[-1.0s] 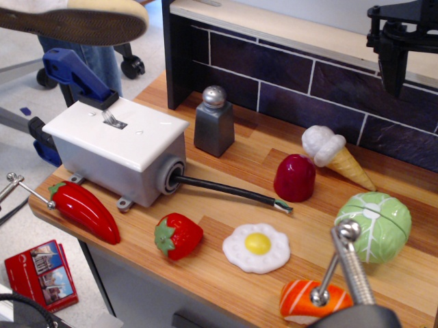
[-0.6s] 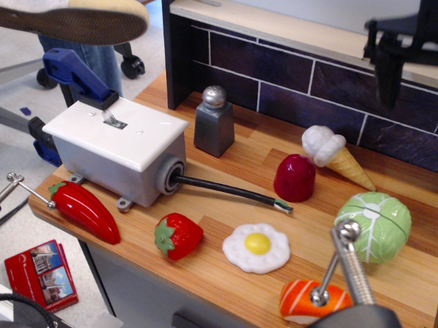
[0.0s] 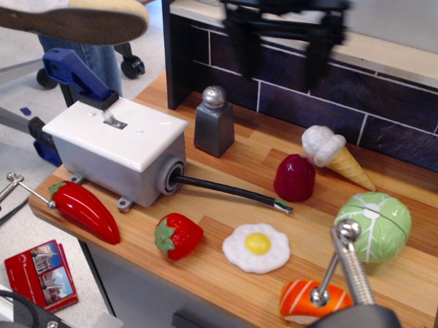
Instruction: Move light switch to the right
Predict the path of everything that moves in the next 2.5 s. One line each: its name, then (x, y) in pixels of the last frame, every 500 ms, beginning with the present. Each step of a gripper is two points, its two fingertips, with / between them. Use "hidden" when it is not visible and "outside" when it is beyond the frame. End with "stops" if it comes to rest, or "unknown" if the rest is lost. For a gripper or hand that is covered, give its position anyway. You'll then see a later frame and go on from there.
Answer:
black robot gripper: (249, 77)/(311, 90) (132, 62)/(181, 78) (89, 79)/(132, 96) (82, 108)/(123, 127) (94, 116)/(134, 134) (103, 122)/(143, 141)

